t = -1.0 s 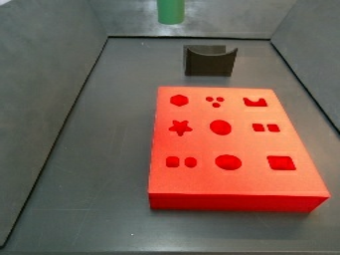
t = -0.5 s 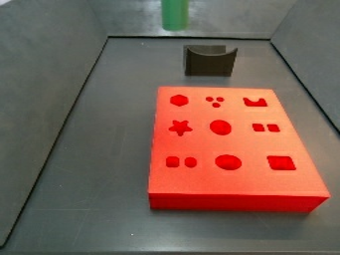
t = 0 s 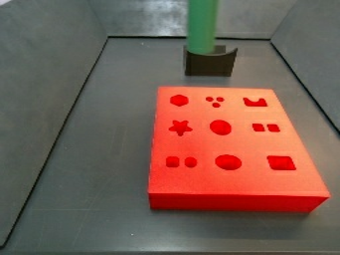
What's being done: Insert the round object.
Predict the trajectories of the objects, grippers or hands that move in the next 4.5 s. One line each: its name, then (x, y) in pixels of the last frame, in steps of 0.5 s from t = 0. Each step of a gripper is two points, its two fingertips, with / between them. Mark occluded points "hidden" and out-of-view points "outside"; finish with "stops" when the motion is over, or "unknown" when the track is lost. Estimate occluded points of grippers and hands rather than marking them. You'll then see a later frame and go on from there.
green cylinder: (202, 17) (226, 26) (243, 48) (250, 69) (240, 86) (234, 94) (226, 108) (222, 119) (222, 119) (217, 126)
robot gripper: outside (218, 8)/(253, 7) (227, 43)/(262, 42) (235, 64)/(269, 65) (227, 80)/(258, 83) (223, 88)/(252, 92) (216, 102)/(243, 106) (213, 113)/(237, 117) (213, 113)/(237, 117) (209, 121)/(233, 124)

